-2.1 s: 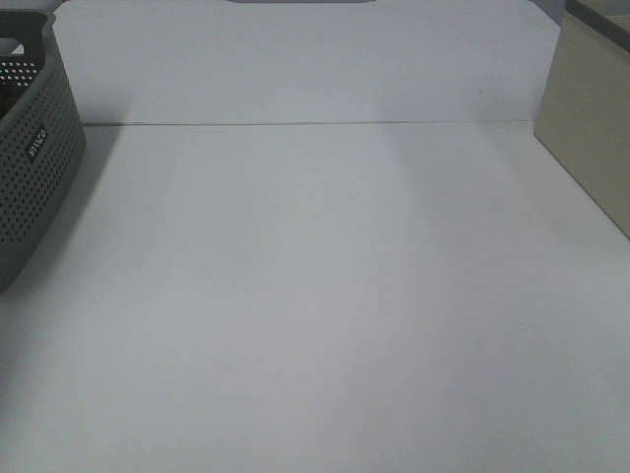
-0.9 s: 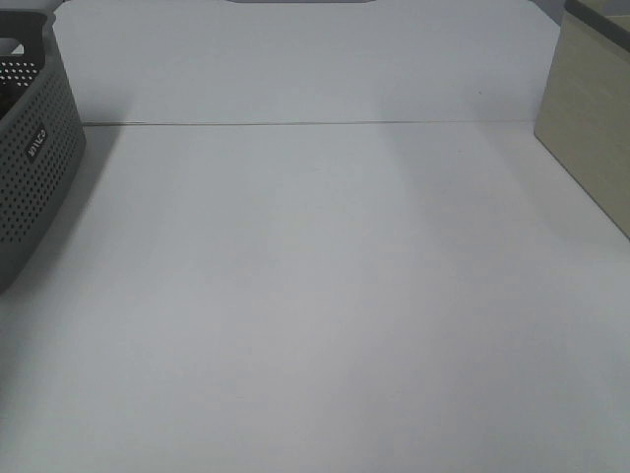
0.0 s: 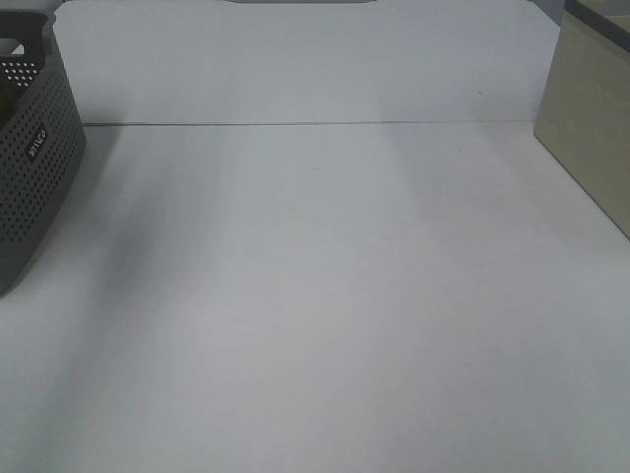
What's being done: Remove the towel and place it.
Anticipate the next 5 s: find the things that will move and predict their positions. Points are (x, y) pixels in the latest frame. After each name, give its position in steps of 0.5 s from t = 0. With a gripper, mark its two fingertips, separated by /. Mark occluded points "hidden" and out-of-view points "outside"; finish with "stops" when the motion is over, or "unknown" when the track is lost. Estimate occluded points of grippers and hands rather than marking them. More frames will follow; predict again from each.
brown towel: (5, 98) (64, 91) (124, 84) (178, 78) (177, 78) (179, 81) (185, 82) (208, 63) (299, 93) (336, 108) (276, 95)
right gripper: outside outside outside (347, 49)/(343, 94) (285, 74)/(279, 109) (280, 105)/(278, 124) (292, 127)/(294, 134) (346, 59)/(348, 66) outside outside outside

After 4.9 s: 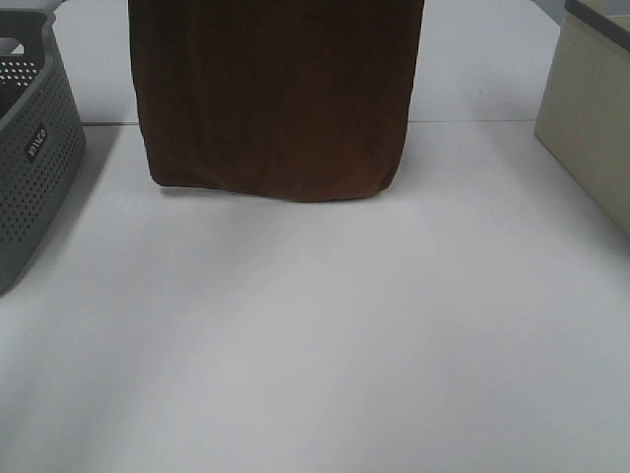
brown towel: (275, 97) (288, 82) (302, 72) (313, 79) (313, 86) (296, 91) (280, 102) (294, 149) (312, 257) (301, 321) (301, 339)
left gripper: outside outside outside outside outside outside outside (18, 149)/(22, 153) (30, 345)/(34, 349) (22, 439)/(26, 441) outside
right gripper: outside outside outside outside outside outside outside (548, 58)/(553, 62) (580, 241)/(585, 246) (585, 367)/(590, 371) outside

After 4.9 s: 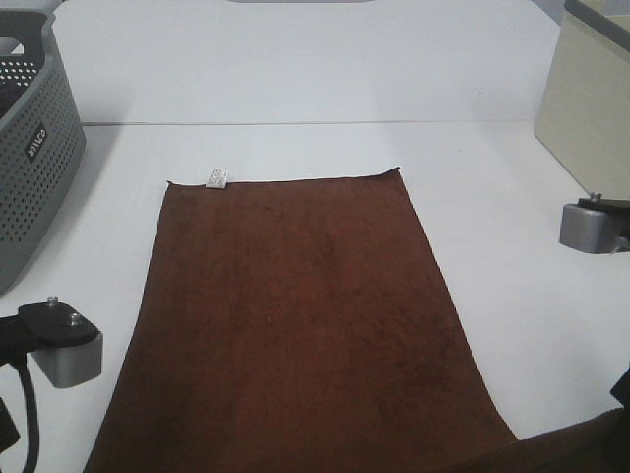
left gripper: outside outside outside outside outside outside outside (127, 267)/(197, 277) (131, 215)/(194, 216) (135, 206)/(194, 207) (135, 203)/(192, 204)
right gripper: outside outside outside outside outside outside outside (465, 218)/(532, 234) (459, 175)/(524, 184) (444, 168)/(507, 172) (422, 176)/(482, 177)

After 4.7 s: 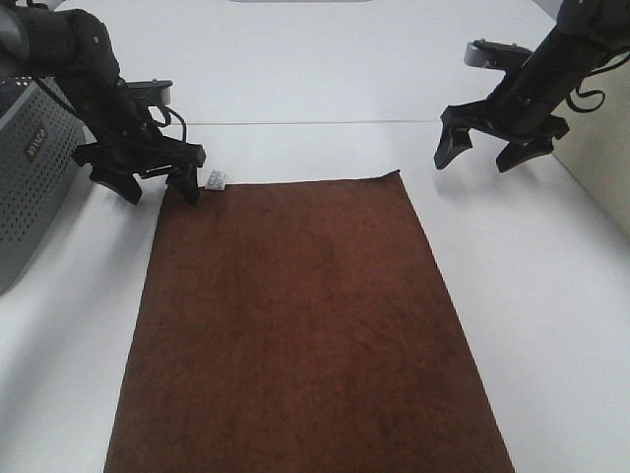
brown towel: (297, 338) (297, 338) (297, 338) (297, 338) (297, 338) (297, 338) (297, 338) (298, 336) (298, 326) (296, 310) (295, 300)
left gripper: (136, 203)/(194, 204) (133, 202)/(191, 204) (145, 202)/(202, 200) (169, 202)/(224, 201) (174, 202)/(228, 201) (181, 203)/(217, 203) (193, 205)/(209, 204) (202, 197)/(208, 196) (211, 164)/(217, 162) (219, 122)/(225, 120) (218, 105)/(223, 103)
right gripper: (438, 168)/(500, 170) (408, 184)/(466, 183) (386, 188)/(444, 185) (363, 191)/(420, 188) (357, 190)/(412, 187) (374, 191)/(395, 190) (383, 191)/(392, 192) (388, 180)/(393, 181) (388, 146)/(393, 148) (386, 109)/(391, 111) (385, 88)/(390, 91)

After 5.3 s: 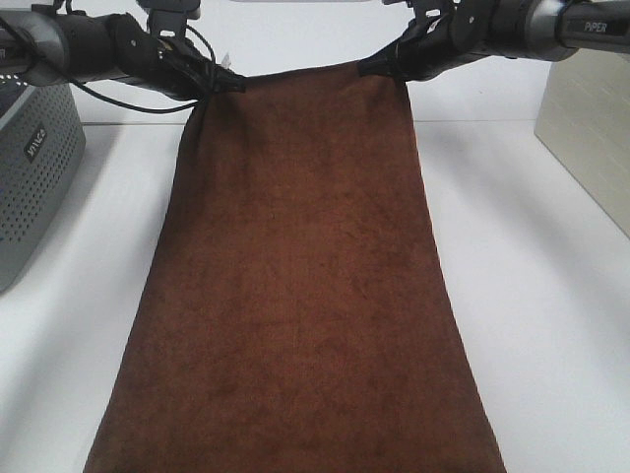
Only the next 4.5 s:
brown towel: (294, 294) (293, 300) (292, 306) (292, 307) (292, 308) (292, 310) stops
left gripper: (217, 95)/(222, 93) (219, 98)/(225, 96) (219, 120)/(225, 118) (219, 128)/(225, 126) (220, 129)/(226, 127) (221, 129)/(228, 128) (222, 130)/(229, 128) (222, 130)/(230, 127) (218, 120)/(237, 116) (207, 105)/(239, 102)
right gripper: (384, 74)/(389, 77) (379, 99)/(384, 102) (378, 113)/(383, 116) (376, 113)/(381, 116) (381, 114)/(386, 117) (386, 115)/(391, 118) (390, 117)/(395, 120) (385, 124)/(397, 130) (381, 107)/(409, 111) (382, 86)/(422, 84)

